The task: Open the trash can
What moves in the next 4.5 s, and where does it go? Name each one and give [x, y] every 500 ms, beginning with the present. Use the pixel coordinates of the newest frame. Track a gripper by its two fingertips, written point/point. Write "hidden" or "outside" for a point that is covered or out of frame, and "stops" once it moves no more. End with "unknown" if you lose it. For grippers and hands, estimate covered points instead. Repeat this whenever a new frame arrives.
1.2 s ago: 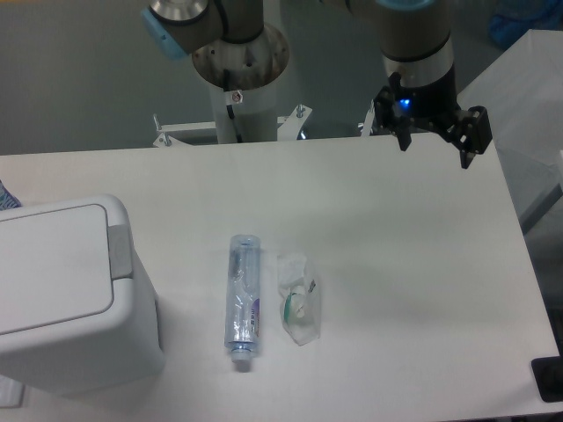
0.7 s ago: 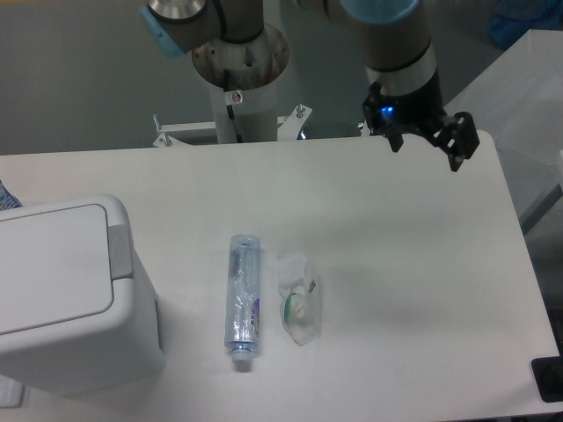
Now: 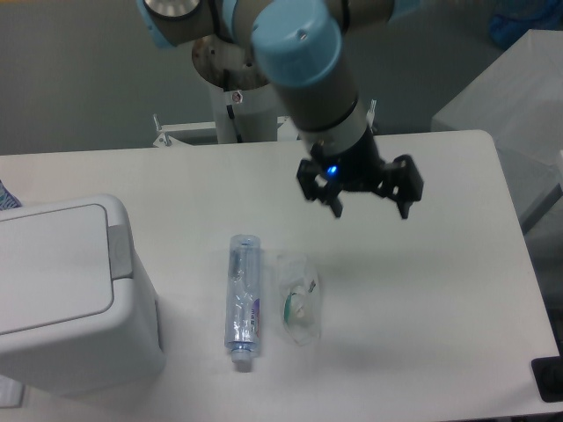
gripper: [401, 214]/[338, 215] [334, 254]/[267, 261] [263, 263]/[191, 268] [212, 252]/[142, 257] [204, 253]/[136, 258] [199, 253]/[131, 258] [187, 249]/[117, 250] [186, 252]/[117, 254] [188, 256]/[120, 259] [188, 257]/[120, 259]

